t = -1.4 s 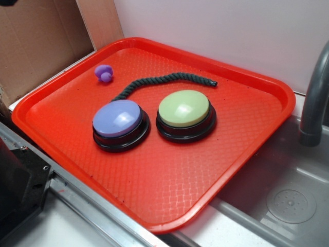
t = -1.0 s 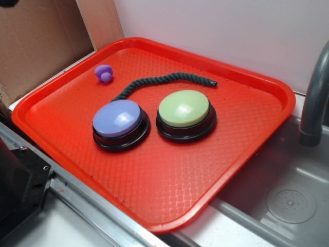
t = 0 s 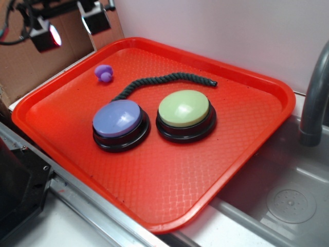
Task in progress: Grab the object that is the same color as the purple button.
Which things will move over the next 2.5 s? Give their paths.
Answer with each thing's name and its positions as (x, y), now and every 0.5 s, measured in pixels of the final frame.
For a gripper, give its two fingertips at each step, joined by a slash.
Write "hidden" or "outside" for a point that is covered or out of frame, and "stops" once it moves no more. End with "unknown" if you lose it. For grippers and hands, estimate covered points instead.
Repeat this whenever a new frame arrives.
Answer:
small purple rubber duck: (104, 73) (104, 73) (104, 73) (105, 74) (103, 67) (97, 49)
robot's right gripper: (57, 45)/(97, 30) (80, 70)/(111, 52) (92, 84)/(118, 68) (100, 83)/(120, 71) (93, 74)/(114, 65) (92, 59)/(117, 56)

